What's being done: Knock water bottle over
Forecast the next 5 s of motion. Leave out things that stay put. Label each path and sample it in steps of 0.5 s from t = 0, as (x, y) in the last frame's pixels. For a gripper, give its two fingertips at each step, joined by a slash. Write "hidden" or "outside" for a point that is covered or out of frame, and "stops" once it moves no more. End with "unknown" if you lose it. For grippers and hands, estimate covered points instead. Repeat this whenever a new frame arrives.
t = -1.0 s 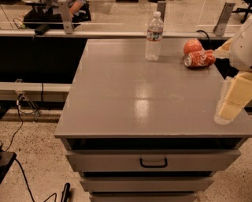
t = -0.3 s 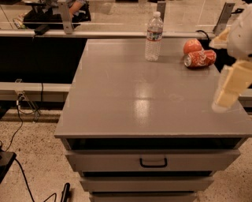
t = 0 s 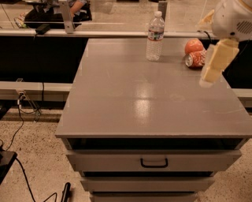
robot gripper with yellow fingers: (205, 84)/(198, 25) (187, 64)/(182, 11) (186, 57)/(183, 3) (178, 54)/(180, 4) (169, 52)/(181, 9) (163, 49)/(180, 15) (156, 47)/(176, 18) (150, 46)/(170, 20) (144, 45)/(164, 23) (143, 41)/(156, 27) (143, 38)/(152, 30)

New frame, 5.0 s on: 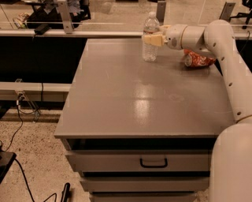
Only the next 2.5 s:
clear plastic water bottle: (151, 38) (153, 35) (157, 36) (163, 42) (167, 54) (161, 66)
robot gripper with yellow fingers: (143, 38)/(152, 30) (145, 36)/(153, 28) (149, 38)/(155, 29) (155, 46)/(158, 35) (160, 60)/(162, 47) (155, 72)/(156, 59)

